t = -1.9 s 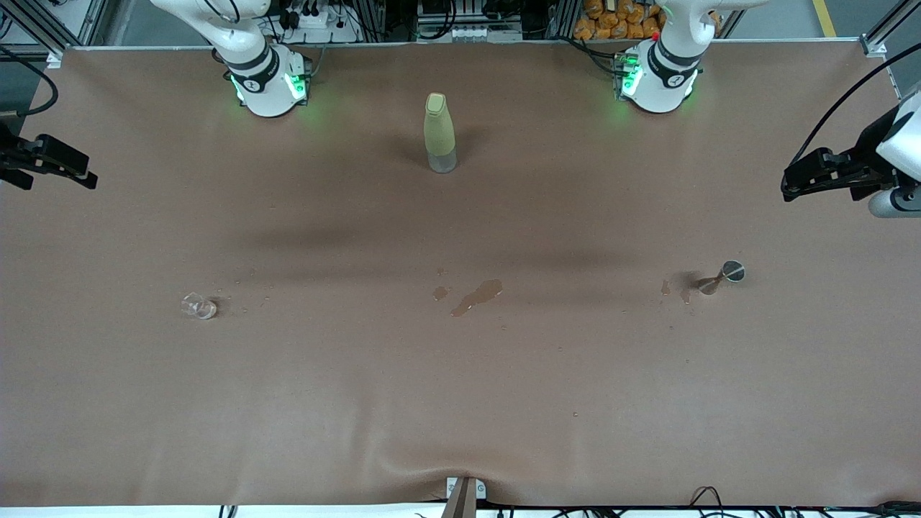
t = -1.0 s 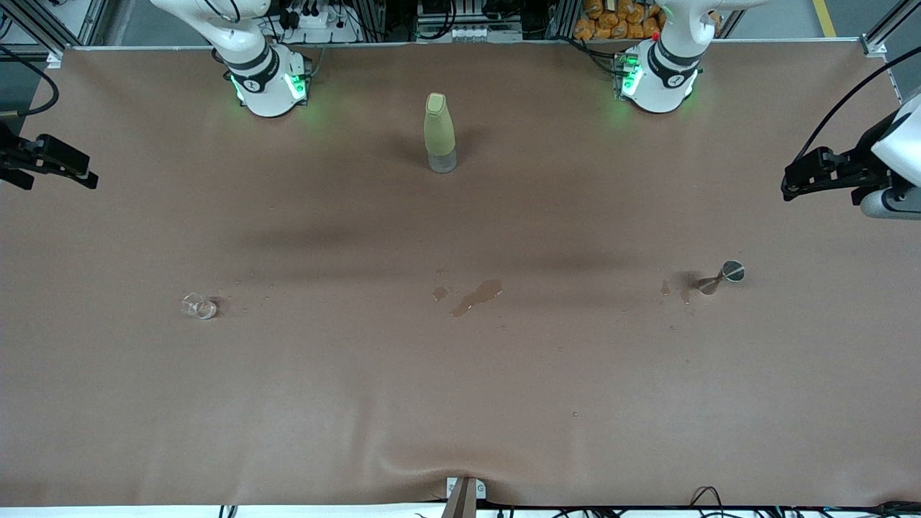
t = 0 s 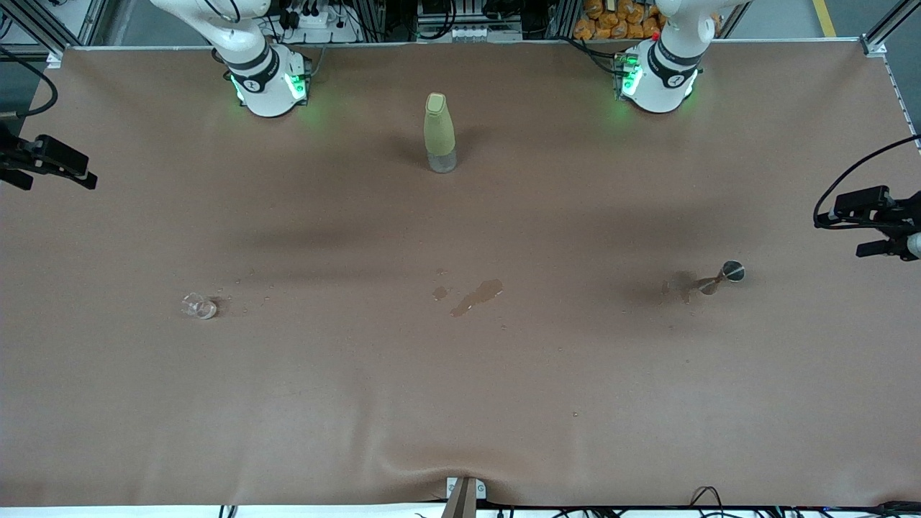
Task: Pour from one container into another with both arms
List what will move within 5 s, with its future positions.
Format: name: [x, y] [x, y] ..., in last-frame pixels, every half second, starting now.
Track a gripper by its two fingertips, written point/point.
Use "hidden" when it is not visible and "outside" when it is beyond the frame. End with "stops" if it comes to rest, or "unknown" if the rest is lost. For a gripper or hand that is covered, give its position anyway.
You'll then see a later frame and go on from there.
robot's left gripper: [817, 224]/[856, 251] [824, 231]/[853, 267] [835, 240]/[854, 280] [818, 248]/[829, 289] [778, 253]/[782, 293] [744, 259]/[745, 298] [734, 259]/[735, 298] [723, 260]/[724, 300] [719, 264]/[719, 297] stops
robot's right gripper: [34, 185]/[94, 184] [26, 187]/[87, 182] [5, 192]/[68, 174] outside/[30, 159] outside outside outside/[11, 206] [58, 288]/[70, 244] [101, 304]/[112, 263] [136, 310]/[146, 273] [162, 312]/[175, 277]

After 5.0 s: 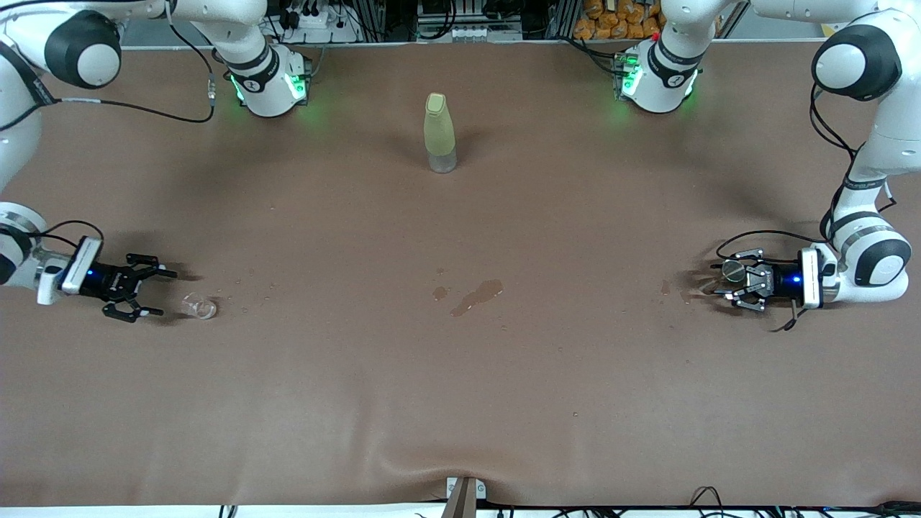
small clear glass cup: [199, 307] [199, 307] [199, 307] [199, 307] [199, 307] [199, 307] [199, 307] [208, 309] [219, 311] [232, 302] [236, 280]
metal jigger: [722, 278] [722, 278] [722, 278] [722, 280] [725, 284] [722, 298] [677, 313] [592, 322] [506, 325] [450, 311] [430, 301]
robot's left gripper: [713, 268]/[714, 292] [711, 267]/[712, 291] [714, 267]/[715, 290] [712, 276]/[713, 284] [715, 278]/[715, 286] [711, 294]/[711, 303] [670, 308]/[669, 317] [590, 321]/[590, 331] [495, 321]/[495, 331] [439, 311]/[440, 321] [426, 304]/[427, 312]
robot's right gripper: [163, 312]/[176, 277] [169, 316]/[187, 282] [170, 320]/[190, 287] [177, 323]/[197, 289] [195, 327]/[214, 293] [203, 330]/[221, 297] [216, 322]/[222, 310] [229, 321]/[232, 315] [242, 321]/[244, 315] [258, 309]/[260, 302] [260, 284]/[261, 276]

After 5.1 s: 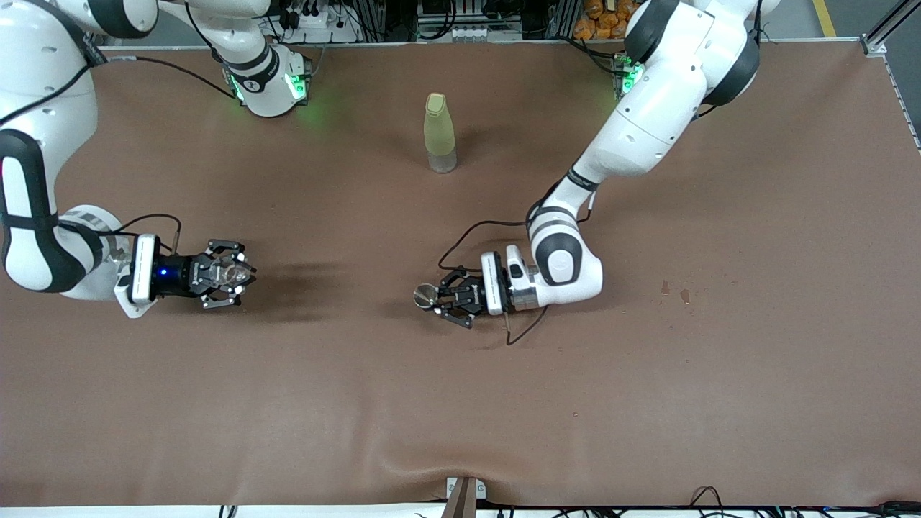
small clear glass cup: [236, 275] [266, 266] [296, 257] [325, 253] [348, 251] [367, 246] [382, 240] [386, 233] [388, 225] [394, 218] [401, 219]
metal jigger: [427, 299] [412, 286] [397, 273] [389, 265] [389, 264] [389, 263] [391, 264] [393, 267] stops
robot's left gripper: [422, 300]/[423, 309] [407, 286]/[408, 294] [391, 272]/[392, 281] [383, 265]/[383, 274] [381, 265]/[381, 273] [381, 263]/[381, 272] [383, 265]/[383, 273] [385, 267]/[385, 276] stops
robot's right gripper: [262, 278]/[262, 270] [291, 258]/[291, 250] [325, 259]/[326, 251] [353, 260]/[355, 252] [376, 259]/[377, 251] [400, 254]/[402, 245] [413, 245]/[414, 237] [415, 240]/[416, 231] [417, 231]/[418, 223] [423, 222]/[423, 214] [429, 224]/[430, 215]

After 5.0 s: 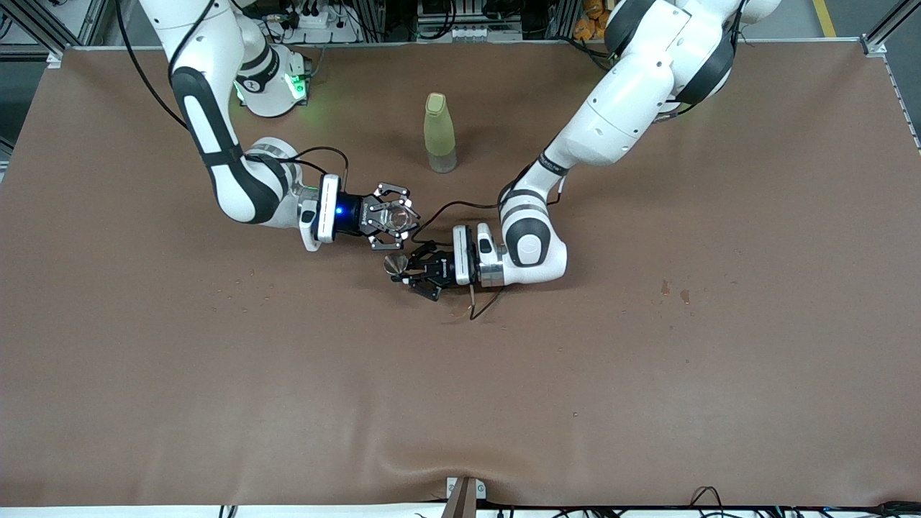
metal jigger: [397, 269] [400, 267] [404, 266] [404, 265] [407, 261] [408, 258] stops
robot's left gripper: [390, 270]/[390, 279] [393, 268]/[393, 277] [396, 266]/[396, 274] [397, 266]/[397, 274] [399, 262]/[399, 271] [403, 259]/[403, 267] stops
robot's right gripper: [429, 224]/[430, 215] [428, 225]/[429, 217] [427, 227]/[428, 219] [432, 223]/[432, 215] [437, 219]/[437, 211] [437, 218]/[437, 211] [438, 217]/[437, 211] [441, 214]/[440, 209] stops

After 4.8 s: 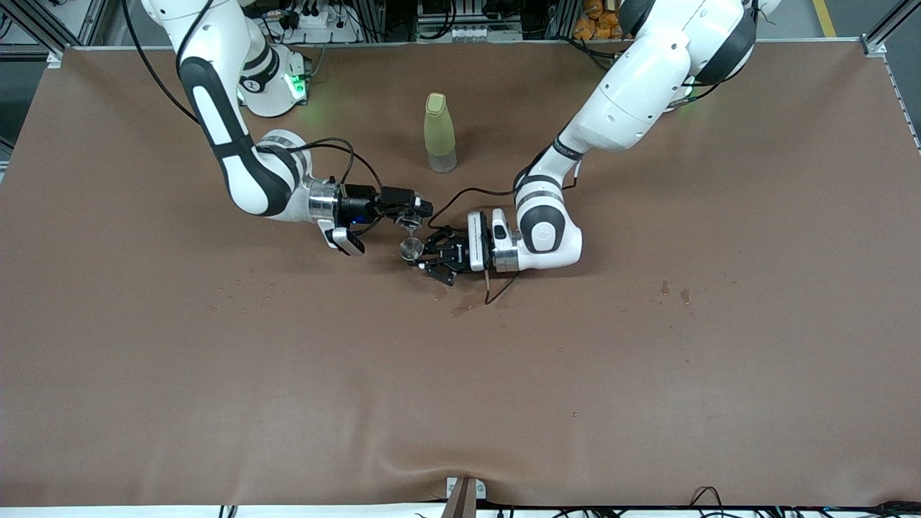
small clear glass cup: [410, 219] [410, 217] [406, 216] [394, 218] [378, 219] [319, 224] [260, 229] [213, 231] [208, 245] [206, 259] [223, 269]
metal jigger: [413, 253] [414, 253] [416, 255] [420, 259] [431, 265] [498, 279] [566, 293] [651, 286] [699, 269] [742, 255] [732, 261]
robot's left gripper: [407, 255]/[407, 264] [407, 255]/[408, 263] [408, 253]/[408, 261] [409, 252]/[409, 260] [418, 265]/[419, 274] [470, 299]/[471, 308] [541, 298]/[542, 307] [641, 281]/[641, 290] [696, 262]/[697, 271] [733, 250]/[733, 258] [726, 255]/[727, 263]
robot's right gripper: [442, 209]/[441, 206] [443, 210]/[442, 208] [442, 212]/[441, 211] [441, 212]/[440, 207] [412, 216]/[411, 208] [353, 230]/[352, 221] [291, 235]/[291, 227] [244, 235]/[244, 227] [219, 249]/[220, 242] [235, 265]/[235, 258] [253, 277]/[254, 270]

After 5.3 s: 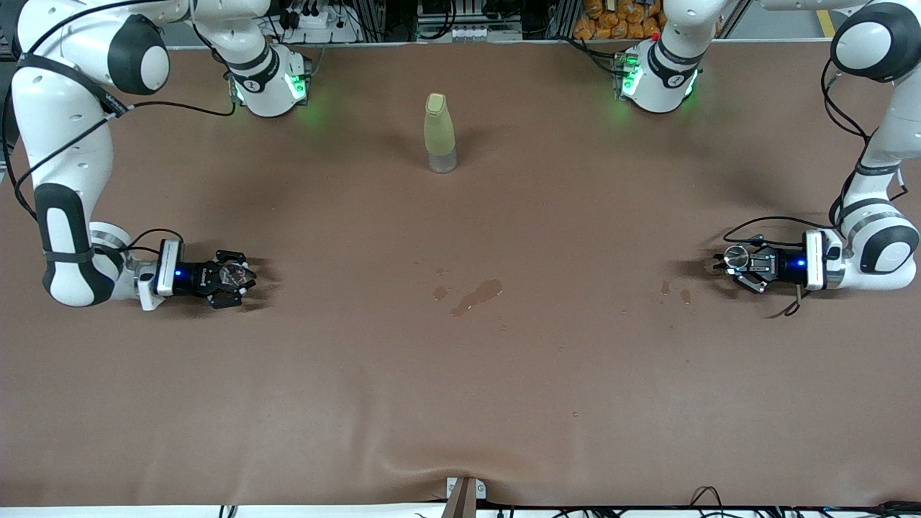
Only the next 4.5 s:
robot's left gripper: [716, 258]/[716, 266] [705, 264]/[705, 272] [701, 266]/[701, 274] [703, 268]/[703, 276] [707, 263]/[707, 282] [715, 259]/[717, 286] [748, 261]/[751, 298] [778, 269]/[779, 311] [781, 285]/[782, 321] [794, 284]/[810, 316]
robot's right gripper: [261, 282]/[262, 276] [267, 287]/[268, 281] [272, 290]/[272, 283] [270, 294]/[271, 285] [251, 304]/[255, 271] [214, 301]/[214, 263] [174, 293]/[175, 254] [107, 271]/[116, 232] [60, 234]/[82, 197] [37, 196]/[71, 166]

